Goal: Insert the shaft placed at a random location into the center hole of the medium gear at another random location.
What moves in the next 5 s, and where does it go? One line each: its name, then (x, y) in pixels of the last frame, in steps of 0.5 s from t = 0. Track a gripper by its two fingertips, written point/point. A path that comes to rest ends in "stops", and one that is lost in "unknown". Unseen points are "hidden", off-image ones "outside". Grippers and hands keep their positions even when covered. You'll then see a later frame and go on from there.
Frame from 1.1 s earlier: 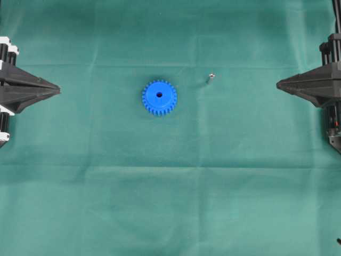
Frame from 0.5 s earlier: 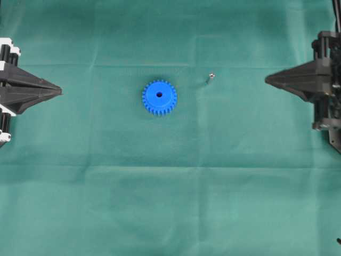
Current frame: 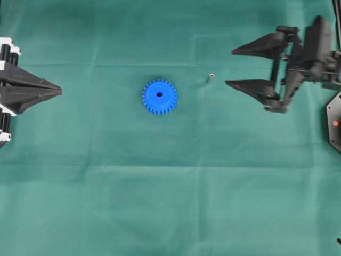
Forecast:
small metal shaft: (210, 78) (210, 78) (211, 78) (211, 77) (211, 70) (207, 66) (195, 70) (164, 82) (158, 85) (158, 87) (157, 91)
robot's right gripper: (224, 83)/(230, 49) (205, 84)/(213, 57) (205, 82)/(211, 61) (209, 75)/(210, 71) (207, 68)/(208, 63) (210, 62)/(211, 57) (191, 68)/(192, 63) (156, 81)/(157, 76) (153, 84)/(153, 80) (152, 86)/(152, 81) (150, 91)/(150, 86)

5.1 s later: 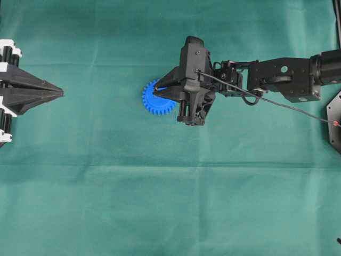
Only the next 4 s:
robot's right gripper: (150, 91)/(150, 86) (150, 93)/(150, 88) (151, 87)/(152, 82) (153, 89)/(153, 85) (154, 94)/(154, 89) (154, 94)/(155, 89) (151, 106)/(155, 77) (150, 94)/(154, 62) (171, 86)/(175, 52)

